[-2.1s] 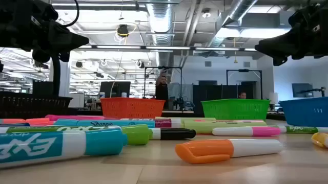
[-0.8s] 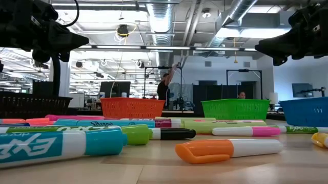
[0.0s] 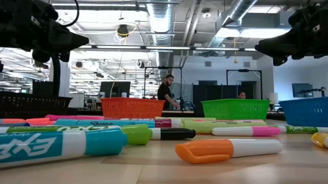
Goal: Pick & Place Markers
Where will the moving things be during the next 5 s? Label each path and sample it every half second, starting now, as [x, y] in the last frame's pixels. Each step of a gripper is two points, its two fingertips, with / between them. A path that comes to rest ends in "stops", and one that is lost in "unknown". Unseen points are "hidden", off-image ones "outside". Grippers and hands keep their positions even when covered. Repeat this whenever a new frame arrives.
robot's left gripper: [88, 41]/[88, 41] [88, 41]/[88, 41] [88, 41]/[88, 41] [88, 41]/[88, 41] [88, 41]/[88, 41] [88, 41]/[88, 41] [88, 41]/[88, 41] [88, 42]/[88, 41] [88, 41]/[88, 41] [87, 9]/[86, 9] [129, 8]/[127, 2]
robot's right gripper: [258, 45]/[254, 48] [258, 45]/[254, 48] [258, 45]/[254, 48] [258, 45]/[254, 48] [258, 45]/[254, 48] [258, 45]/[254, 48] [258, 45]/[254, 48] [258, 45]/[254, 48] [258, 43]/[254, 47] [257, 39]/[254, 43] [257, 21]/[254, 27]

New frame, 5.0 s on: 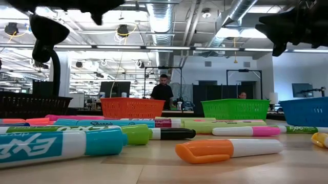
pink highlighter: [75, 119] [75, 119] [73, 119] [62, 120] [81, 102] [124, 79] [130, 101] hidden hidden hidden hidden
green basket: [235, 110] [235, 110] [235, 110] [235, 110] [235, 110] [235, 110] [235, 110] [235, 110] [235, 110] [229, 110] [222, 110]
robot's left gripper: [127, 3]/outside [105, 69]/[101, 64] [87, 109]/[82, 107] [68, 126]/[61, 125] [82, 106]/[80, 105] [137, 74]/[138, 73] [132, 106]/[134, 105] [146, 64]/[148, 62] [152, 45]/[153, 42] [149, 52]/[150, 48] [149, 51]/[150, 48]
robot's right gripper: [257, 21]/[254, 27] [257, 24]/[254, 30] [257, 24]/[254, 30] [257, 27]/[253, 33] [257, 28]/[253, 33] [256, 27]/[253, 32] [256, 27]/[253, 33] [254, 21]/[250, 28] [214, 40]/[213, 45] [195, 101]/[193, 102] [190, 128]/[188, 127]

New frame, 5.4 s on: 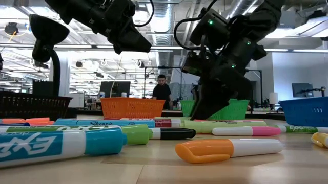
yellow highlighter: [183, 121] [179, 91] [172, 81] [167, 77] [165, 73] [162, 75] [149, 84] [142, 90] hidden hidden hidden
yellow highlighter: [225, 127] [225, 127] [225, 127] [225, 127] [225, 127] [225, 127] [225, 127] [225, 127] [225, 127] [223, 125] [217, 120]
thin green Expo marker: [302, 130] [302, 130] [302, 130] [302, 130] [302, 130] [302, 130] [302, 130] [302, 130] [302, 130] [298, 129] [288, 129]
robot's left gripper: [150, 50]/[150, 47] [151, 44]/[150, 41] [156, 68]/[157, 68] [158, 72]/[158, 72] [159, 70]/[160, 69] [159, 70]/[159, 70] [140, 85]/[142, 87] [134, 94]/[136, 95] [133, 86]/[137, 86] [135, 50]/[138, 48] [139, 45]/[142, 43]
robot's right gripper: [193, 126]/[192, 126] [185, 92]/[184, 92] [171, 83]/[171, 83] [166, 77]/[167, 77] [165, 76]/[166, 76] [166, 77]/[168, 76] [179, 91]/[182, 86] [181, 91]/[179, 89] [201, 92]/[191, 95] [225, 126]/[209, 124] [218, 134]/[207, 131]

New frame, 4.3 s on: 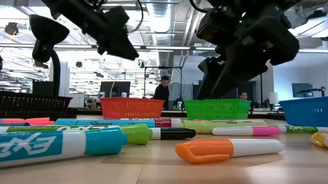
yellow highlighter: [225, 127] [219, 122] [210, 115] [191, 102] [172, 89] [168, 85] [163, 81] [160, 77] [159, 76] [158, 75] [152, 79]
pink highlighter: [227, 125] [226, 125] [225, 125] [222, 125] stops
thin green Expo marker: [302, 130] [292, 129] [287, 128] [306, 129] [324, 130] stops
robot's left gripper: [135, 58]/[138, 56] [139, 46]/[141, 45] [140, 44]/[142, 43] [140, 44]/[142, 43] [144, 39]/[145, 37] [158, 60]/[156, 59] [158, 70]/[156, 69] [157, 70]/[156, 70] [157, 70]/[156, 70] [157, 71]/[156, 70] [156, 73]/[156, 73]
robot's right gripper: [215, 100]/[200, 102] [222, 136]/[208, 131] [207, 129]/[201, 128] [199, 123]/[195, 122] [168, 96]/[167, 95] [165, 92]/[165, 91] [160, 88]/[161, 87] [156, 83]/[157, 82] [153, 78]/[154, 77] [153, 78]/[154, 77] [156, 78]/[159, 75]

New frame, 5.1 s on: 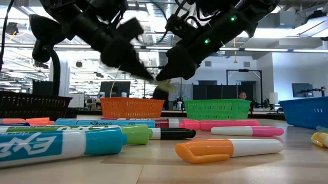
yellow highlighter: [151, 80] [142, 86] [130, 95] hidden hidden hidden hidden hidden hidden hidden hidden
pink highlighter: [220, 125] [220, 125] [220, 125] [220, 125] [220, 125] [209, 122] [192, 121] [187, 121] [186, 120] [186, 120] [185, 102]
green basket: [217, 111] [217, 111] [217, 111] [217, 111] [217, 111] [217, 111] [217, 111] [217, 111] [217, 111] [222, 111] [224, 111]
maroon Expo marker: [139, 123] [139, 123] [139, 123] [139, 123] [139, 123] [132, 123] [129, 123] stops
robot's left gripper: [152, 80]/[151, 80] [140, 83]/[142, 84] [132, 94]/[134, 94] [137, 89]/[140, 89] [144, 59]/[147, 58] [152, 45]/[153, 43] [164, 56]/[164, 55] [164, 54]/[164, 53] [165, 52]/[165, 50] stops
robot's right gripper: [158, 80]/[163, 75] [164, 88]/[169, 80] [173, 99]/[170, 95] [211, 109]/[199, 109] [225, 126]/[215, 124] [219, 130]/[217, 129] [193, 114]/[192, 113] [192, 105]/[192, 105] [177, 103]/[178, 100] [185, 126]/[185, 123] [188, 117]/[188, 116]

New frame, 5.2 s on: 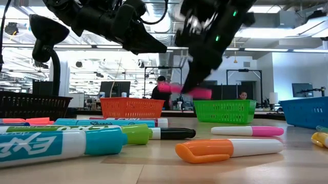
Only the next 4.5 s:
pink highlighter: [184, 90] [178, 85] [177, 73] [176, 67] [174, 66] [171, 69] [158, 77] [142, 87] [130, 73] [118, 89]
orange basket: [132, 108] [132, 108] [132, 108] [132, 108] [132, 108] [132, 108] [131, 108] [128, 108] [123, 108] [122, 108]
robot's left gripper: [166, 50]/[166, 49] [155, 26]/[155, 25] [164, 53]/[162, 52] [169, 59]/[167, 58] [169, 59]/[167, 58] [168, 61]/[167, 61] [151, 71]/[153, 72] [140, 86]/[142, 87] [130, 60]/[131, 60] [116, 92]/[117, 92]
robot's right gripper: [183, 90]/[183, 90] [176, 88]/[176, 87] [175, 76]/[176, 75] [169, 67]/[170, 67] [167, 65]/[168, 65] [171, 70]/[173, 68] [178, 77]/[181, 75] [179, 78]/[182, 75] [179, 78]/[182, 76] [174, 75]/[177, 74]

